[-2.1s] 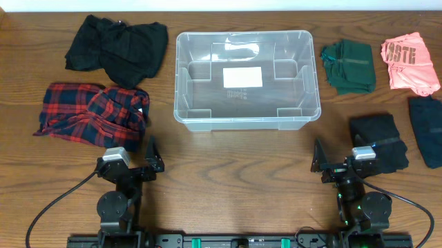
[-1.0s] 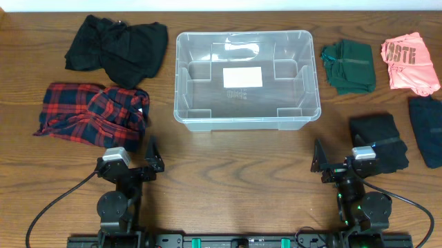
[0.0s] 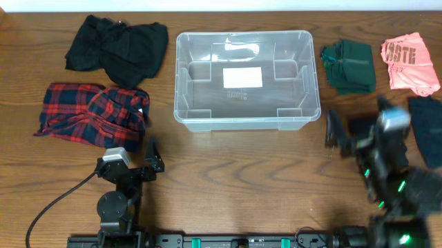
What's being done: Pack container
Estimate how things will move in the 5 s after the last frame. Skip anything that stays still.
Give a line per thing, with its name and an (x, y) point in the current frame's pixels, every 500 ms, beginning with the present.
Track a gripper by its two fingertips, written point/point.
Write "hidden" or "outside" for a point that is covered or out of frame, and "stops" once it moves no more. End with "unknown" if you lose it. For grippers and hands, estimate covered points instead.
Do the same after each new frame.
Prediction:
green folded garment: (349, 66) (349, 66) (349, 66) (349, 66) (338, 64) (324, 50) (310, 32) (282, 28) (233, 43) (204, 55) (205, 70)
robot's right gripper: (329, 103)/(375, 92) (319, 27)/(350, 22) (377, 43)/(400, 53) (366, 68)/(384, 79) (348, 68)/(362, 75) (352, 72)/(353, 73) (372, 20)/(374, 20) (275, 18)/(276, 18) (222, 41)/(224, 42) (207, 59)/(209, 59) (203, 74)/(204, 74)

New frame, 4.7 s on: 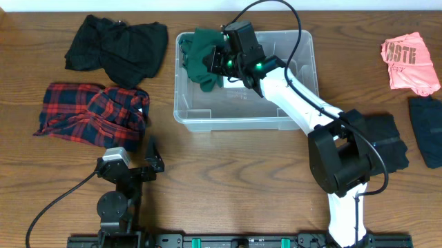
green folded garment: (204, 58) (205, 78) (209, 83) (213, 85) (216, 84) (222, 83) stops
robot's right gripper: (207, 62)/(208, 62) (197, 71)/(207, 73) (208, 64)/(234, 64) (244, 65)/(272, 54) (278, 61)/(307, 53) (283, 58)/(314, 54) (358, 6)/(396, 13) (395, 37)/(427, 51) (407, 40)/(441, 57) (426, 55)/outside (429, 57)/outside

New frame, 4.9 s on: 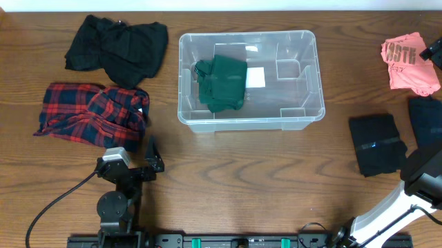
pink printed shirt: (410, 64) (410, 64) (410, 64) (410, 64) (410, 64) (410, 64) (404, 62) (386, 56) (381, 22) (324, 28) (280, 48)
robot's right gripper: (430, 58)/outside (410, 57)/(436, 79) (402, 50)/(433, 62) (414, 73)/(439, 88) (427, 71)/outside (418, 75)/(440, 87) (413, 72)/(427, 79) (399, 68)/(400, 69) (399, 18)/(400, 19) (342, 11)/(343, 12) (290, 49)/(291, 49)

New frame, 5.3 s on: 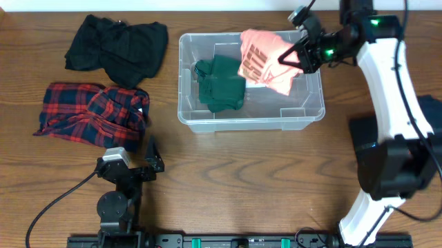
pink printed shirt: (269, 61) (264, 73) (280, 74) stops
black taped folded garment: (378, 145) (378, 145) (378, 145) (378, 145) (378, 145) (378, 145) (378, 145) (378, 145) (378, 144) (379, 144) (370, 127)
clear plastic bin: (251, 81) (251, 81) (261, 80) stops
robot's right gripper: (281, 60)/(282, 59) (276, 69)/(277, 68) (277, 66)/(299, 54) (281, 44)/(304, 32) (360, 74)/(392, 90) (390, 114)/(416, 145) (373, 143)/(389, 173) (378, 149)/(393, 180) (378, 152)/(391, 176) (382, 156)/(384, 161) (377, 142)/(377, 143)

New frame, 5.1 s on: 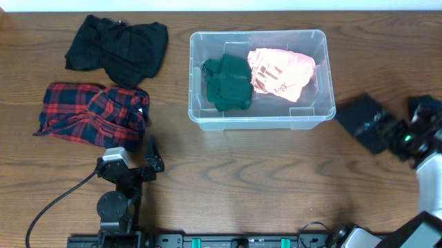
black taped folded garment: (367, 123) (328, 66) (261, 74) (231, 94) (231, 99) stops
robot's right gripper: (380, 127)/(380, 128) (343, 64)/(344, 64) (263, 74)/(264, 74) (235, 99)/(240, 97) (231, 103)/(248, 98) (237, 82)/(250, 76) (239, 99)/(239, 99) (240, 107)/(240, 107) (284, 58)/(307, 57) (410, 107)/(422, 127) (432, 137)/(438, 158)

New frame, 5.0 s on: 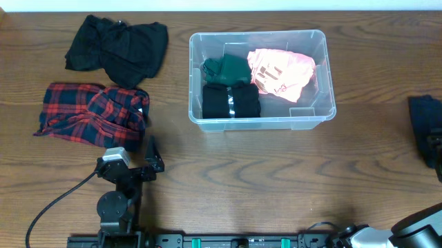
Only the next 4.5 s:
navy taped folded garment: (431, 131) (431, 131) (431, 131) (430, 130) (429, 129) (428, 127) (423, 112) (416, 89) (345, 48) (313, 60)
robot's right gripper: (432, 137)/(438, 158) (441, 136)/outside outside outside outside (441, 135)/outside outside (435, 90)/(435, 90) (371, 55)/(371, 55) (343, 63)/(343, 63)

